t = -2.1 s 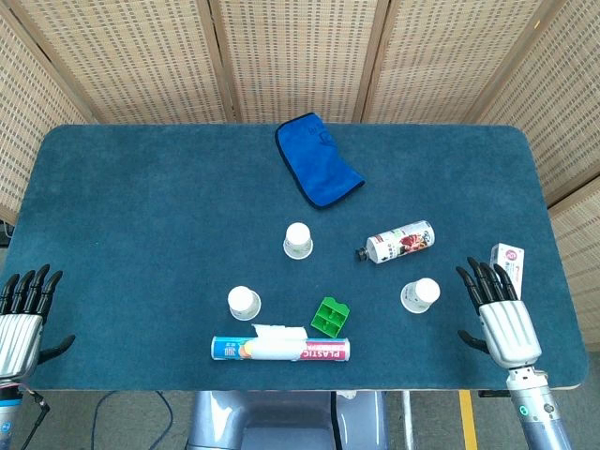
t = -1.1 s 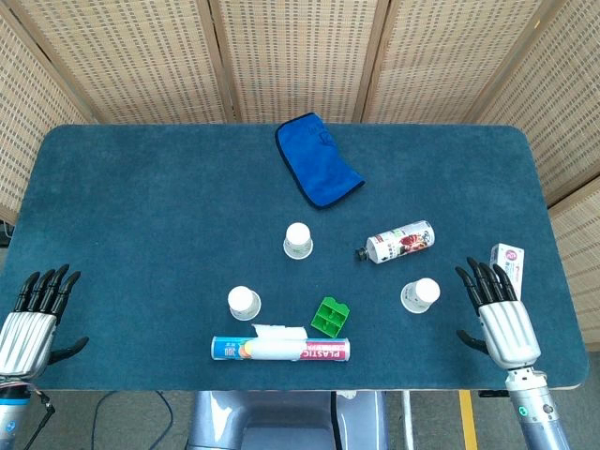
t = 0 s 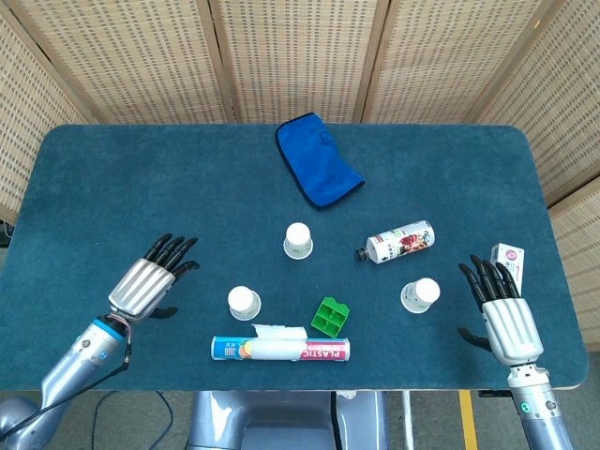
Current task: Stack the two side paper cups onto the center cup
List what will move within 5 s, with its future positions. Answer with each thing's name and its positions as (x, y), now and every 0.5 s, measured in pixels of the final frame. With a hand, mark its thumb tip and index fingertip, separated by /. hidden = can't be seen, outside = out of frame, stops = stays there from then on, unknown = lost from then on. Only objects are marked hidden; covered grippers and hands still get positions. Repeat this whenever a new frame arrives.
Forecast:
white paper cup: (244, 303) (244, 303) (244, 303) (244, 303) (242, 307) (242, 294) (271, 255) (292, 239) (301, 236) stops
left robot hand: (176, 309)/(199, 266) (202, 310)/(226, 269) (215, 312)/(240, 272) (225, 313)/(250, 274) (231, 318)/(251, 284) (226, 305)/(248, 274) (256, 270)/(275, 234) (277, 254)/(297, 216) (288, 249)/(308, 212) (287, 248)/(308, 209) (285, 250)/(308, 203)
right robot hand: (459, 329)/(459, 264) (460, 328)/(462, 263) (461, 327)/(465, 262) (463, 326)/(469, 261) (463, 326)/(470, 261) (464, 326)/(471, 260) (469, 322)/(478, 256) (472, 319)/(483, 253) stops

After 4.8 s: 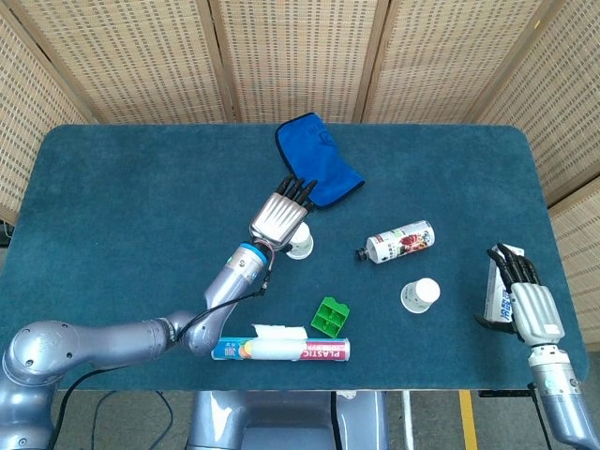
white paper cup: (420, 295) (420, 295) (420, 295) (420, 295) (420, 295) (420, 295) (421, 297) (409, 280) (361, 261) (310, 247) (303, 235)
left robot hand: (291, 248)/(312, 207) (277, 252)/(303, 197) (159, 287)/(168, 220) (115, 330)/(115, 265) (114, 331)/(114, 265) (115, 332)/(114, 266) (116, 331)/(115, 265) (113, 329)/(112, 262) (110, 328)/(105, 261) (105, 324)/(98, 257) (101, 321)/(94, 253)
right robot hand: (475, 317)/(487, 250) (473, 318)/(485, 252) (471, 318)/(480, 252) (447, 305)/(444, 262) (433, 312)/(425, 264) (430, 314)/(423, 270) (429, 310)/(426, 273) (419, 295)/(416, 258) (374, 277)/(365, 238) (324, 262)/(310, 223) (315, 251)/(300, 212)

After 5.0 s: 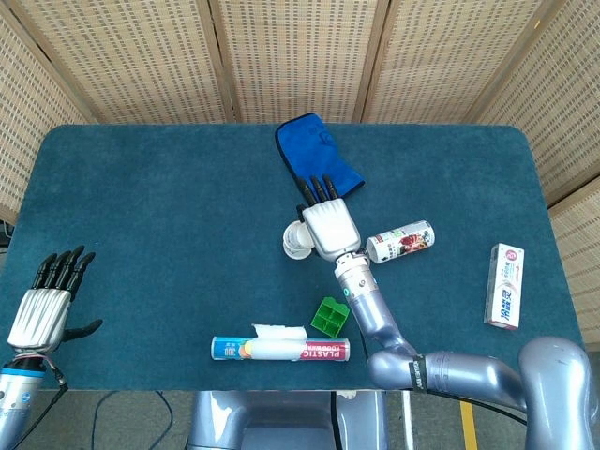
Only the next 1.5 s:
right robot hand: (315, 251)/(300, 212) (310, 249)/(295, 210) (311, 249)/(292, 199) (350, 268)/(332, 217)

